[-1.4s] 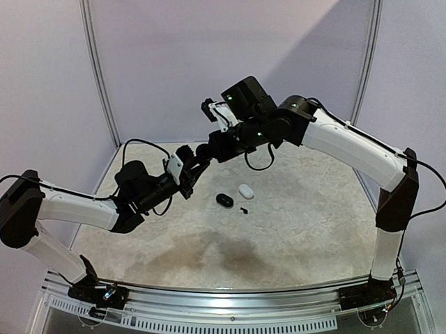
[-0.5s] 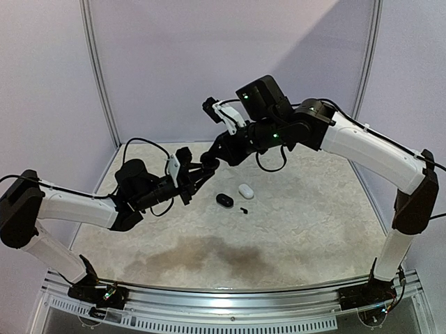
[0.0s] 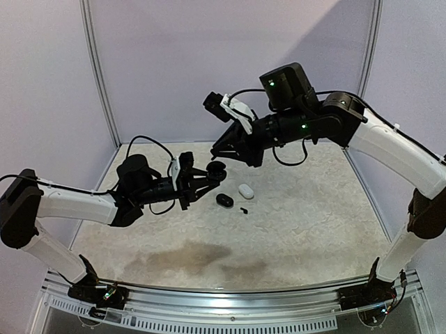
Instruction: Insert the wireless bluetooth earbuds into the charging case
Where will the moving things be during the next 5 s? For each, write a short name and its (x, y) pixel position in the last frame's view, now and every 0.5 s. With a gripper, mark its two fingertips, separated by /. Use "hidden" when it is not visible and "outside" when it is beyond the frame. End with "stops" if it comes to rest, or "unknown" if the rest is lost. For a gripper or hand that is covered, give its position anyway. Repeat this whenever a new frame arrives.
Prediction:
round black charging case: (217, 171) (218, 177) (219, 183) (221, 188) (221, 189) (221, 189) (220, 188) (219, 185) (216, 179) (200, 170) (193, 178)
robot's left gripper: (216, 176)/(218, 182) (221, 184)/(221, 191) (221, 190)/(221, 197) (221, 190)/(221, 197) (222, 190)/(221, 197) (222, 188)/(222, 195) (221, 189)/(221, 195) (221, 186)/(221, 193) (216, 184)/(217, 189) (198, 174)/(201, 178) (191, 188)/(194, 192)
robot's right gripper: (212, 153)/(213, 150) (214, 187)/(213, 182) (218, 187)/(217, 183) (218, 188)/(217, 183) (218, 188)/(217, 184) (217, 189)/(216, 185) (217, 191)/(215, 183) (216, 195)/(212, 179) (207, 176)/(206, 158) (236, 123)/(246, 116) (224, 174)/(231, 170)

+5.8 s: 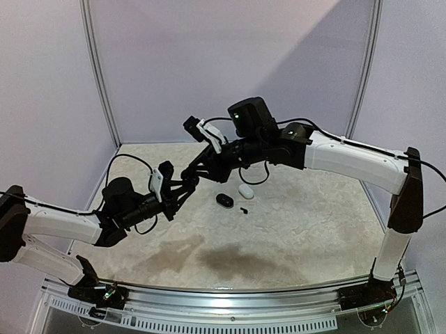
robot's right gripper: (188, 171)/(190, 168) (187, 174)/(189, 171) (187, 176)/(188, 176) (197, 155)/(199, 154) (234, 155)/(238, 154) (242, 193)/(244, 193) (241, 203)/(242, 203) (242, 209)/(242, 209) (242, 218)/(242, 218) (236, 210)/(243, 206) (239, 207)/(253, 201)

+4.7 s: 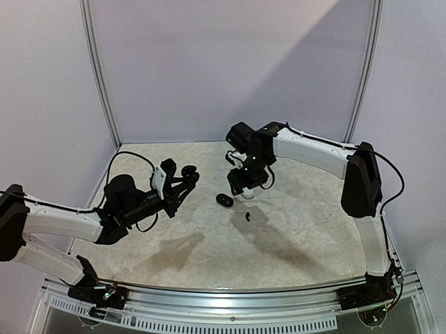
round black charging case: (190, 174) (190, 174) (190, 174) (190, 174) (190, 161) (191, 152) (192, 152) (192, 151) (191, 150) (192, 149) (203, 166)
black earbud: (247, 216) (247, 216) (247, 217) (247, 216) (226, 168) (206, 134) (198, 144) (195, 148) hidden hidden hidden
robot's left gripper: (190, 180)/(194, 184) (190, 180)/(194, 184) (190, 180)/(194, 184) (190, 180)/(194, 184) (193, 170)/(196, 175) (194, 155)/(198, 161) (197, 155)/(200, 162) (197, 154)/(200, 161) (196, 153)/(199, 160) (196, 153)/(200, 159) (204, 169)/(207, 175)
robot's right gripper: (233, 195)/(248, 189) (243, 213)/(252, 209) (244, 214)/(250, 212) (246, 215)/(248, 214) (227, 145)/(229, 144) (203, 134)/(203, 131) (195, 144)/(196, 140) (195, 146)/(195, 143) (194, 149)/(195, 145) (194, 158)/(197, 141) (209, 103)/(216, 90)

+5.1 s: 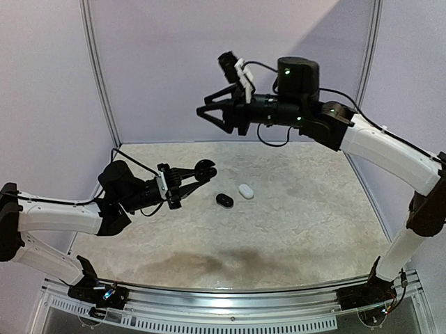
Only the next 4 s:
round black charging case: (206, 170) (208, 174) (210, 173) (218, 177) (236, 190) (246, 211) (248, 213) stops
robot's left gripper: (206, 171)/(208, 178) (210, 170)/(212, 177) (212, 174)/(213, 181) (212, 172)/(214, 179) (202, 148)/(217, 181) (200, 148)/(216, 181) (198, 149)/(215, 180) (167, 151)/(193, 167) (111, 164)/(138, 165)
robot's right gripper: (197, 113)/(204, 103) (214, 170)/(218, 153) (218, 185)/(218, 170) (215, 178)/(215, 171) (246, 157)/(249, 156) (247, 211)/(251, 212) (247, 211)/(261, 214) (281, 168)/(303, 166) (344, 181)/(367, 184)

